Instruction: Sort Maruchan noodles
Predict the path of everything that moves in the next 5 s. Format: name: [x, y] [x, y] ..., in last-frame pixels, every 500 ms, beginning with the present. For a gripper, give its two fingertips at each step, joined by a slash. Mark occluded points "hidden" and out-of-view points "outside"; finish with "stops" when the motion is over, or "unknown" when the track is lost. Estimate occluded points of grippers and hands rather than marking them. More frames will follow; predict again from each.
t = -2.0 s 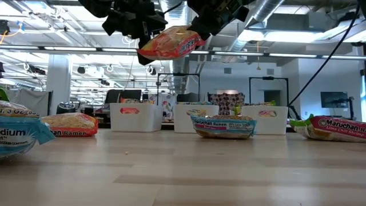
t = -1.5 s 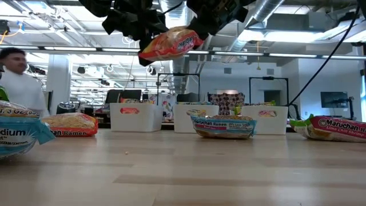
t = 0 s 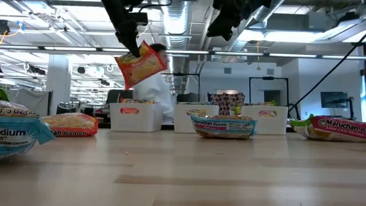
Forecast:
orange ramen packet: [141, 65] [134, 82] [133, 96] [134, 99] [137, 99] [134, 106] [133, 109] stops
robot's left gripper: [139, 56]/[139, 56] [135, 76]/[135, 76] [134, 92]/[134, 92] [142, 87]/[142, 87] [139, 92]/[139, 92] [138, 95]/[137, 95] [142, 94]/[141, 94] [149, 74]/[150, 72] [159, 51]/[158, 45] [155, 35]/[154, 30] [156, 33]/[156, 27]
robot's right gripper: [208, 29]/[207, 35] [208, 32]/[208, 38] [207, 32]/[208, 38] [206, 33]/[207, 39] [207, 33]/[207, 39] [207, 33]/[208, 39] [207, 33]/[208, 40] [210, 35]/[211, 42] [224, 37]/[226, 49] [233, 67]/[235, 79] [232, 91]/[233, 99]

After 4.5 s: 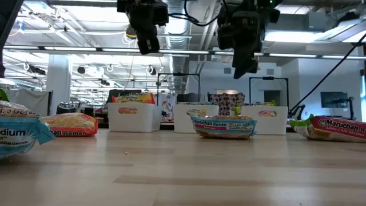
light blue ramen packet: [224, 126] [224, 126] [224, 126] [224, 126] [218, 126] [218, 125] [205, 95] [195, 77] [194, 88] [195, 103] [196, 108]
robot's left gripper: [155, 35]/[154, 30] [156, 33]/[156, 27] [149, 25]/[149, 19] [136, 28]/[136, 23] [135, 28]/[135, 24] [135, 29]/[136, 24] [130, 34]/[131, 30] [127, 32]/[128, 28] [126, 36]/[127, 33] [124, 40]/[125, 38] [124, 41]/[125, 39]
robot's right gripper: [233, 67]/[235, 79] [232, 91]/[233, 99] [228, 102]/[229, 109] [225, 112]/[227, 118] [226, 129]/[230, 135] [220, 123]/[220, 123] [208, 86]/[208, 86] [198, 69]/[198, 69] [198, 82]/[198, 82] [196, 95]/[196, 95] [198, 98]/[199, 97]

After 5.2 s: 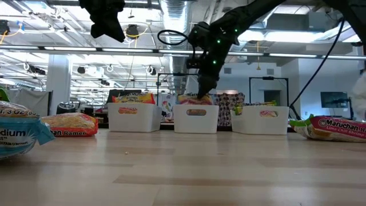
robot's left gripper: [124, 41]/[125, 39] [123, 41]/[124, 39] [114, 49]/[115, 47] [93, 61]/[97, 57] [78, 69]/[83, 62] [58, 57]/[62, 47] [37, 51]/[34, 36] [2, 76]/outside outside outside outside
robot's right gripper: [198, 98]/[199, 97] [196, 90]/[199, 88] [195, 58]/[198, 58] [204, 55]/[207, 55] [212, 47]/[215, 47] [218, 48]/[219, 48] [225, 43]/[226, 46] [218, 29]/[220, 35] [214, 18]/[218, 26] [207, 7]/[212, 17] [206, 5]/[212, 16]

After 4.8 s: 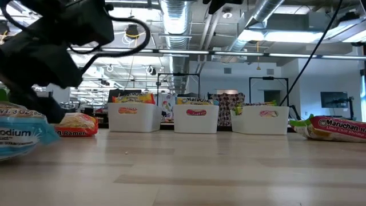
pink and green ramen packet: [3, 116] hidden hidden hidden [10, 80] [9, 79] [6, 78] [2, 84] [3, 92] [8, 105] [14, 116]
light blue ramen packet: [11, 133] [15, 133] [23, 134] [20, 136] [19, 137] [19, 137] [18, 137] [21, 137] stops
robot's left gripper: outside outside outside outside [22, 68]/[22, 68] [15, 66]/[15, 66] [8, 66]/[8, 66] outside outside [11, 90]/outside [34, 98]/[9, 80]
robot's right gripper: [206, 5]/[212, 16] [206, 5]/[212, 15] [206, 4]/[212, 13] [207, 2]/[212, 11] outside outside outside outside outside stops

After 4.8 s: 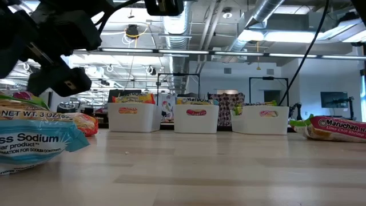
pink and green ramen packet: [14, 116] hidden hidden hidden [37, 121] [54, 106] [86, 90] [142, 74] [158, 64] [165, 57] [164, 57]
light blue ramen packet: [23, 137] [23, 139] [23, 141] [22, 143] stops
robot's left gripper: [27, 95]/[1, 76] [11, 101]/outside outside outside [0, 109]/[0, 109] [21, 90]/[21, 90] [94, 80]/[94, 80] [139, 67]/[139, 67] [161, 47]/[161, 47] [160, 49]/[160, 49] [159, 50]/[159, 50]
robot's right gripper: outside outside outside outside outside outside outside outside outside outside [194, 4]/[194, 8]

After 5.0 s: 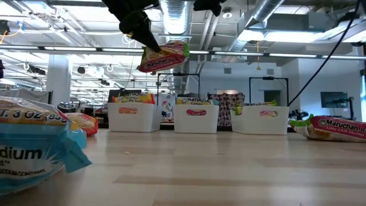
pink and green ramen packet: [164, 57] [164, 57] [160, 60] [160, 60] [162, 57] [165, 56] [162, 56] [172, 61] [198, 69] [221, 63] [240, 68]
robot's left gripper: [159, 50]/[159, 50] [159, 50]/[159, 50] [156, 53]/[156, 53] [156, 53]/[156, 53] [158, 51]/[158, 51] [161, 48]/[161, 48] [162, 48]/[162, 48] [164, 47]/[164, 46] [169, 40]/[171, 38] [169, 40]/[171, 38] [167, 43]/[169, 41]
robot's right gripper: [194, 4]/[194, 8] [187, 24]/[187, 28] [187, 41]/[187, 45] [187, 40]/[188, 46] [180, 36]/[182, 48] [177, 44]/[181, 56] [177, 49]/[177, 50] [179, 49]/[179, 50] [208, 63]/[208, 63] [231, 57]/[231, 57] [246, 54]/[246, 54]

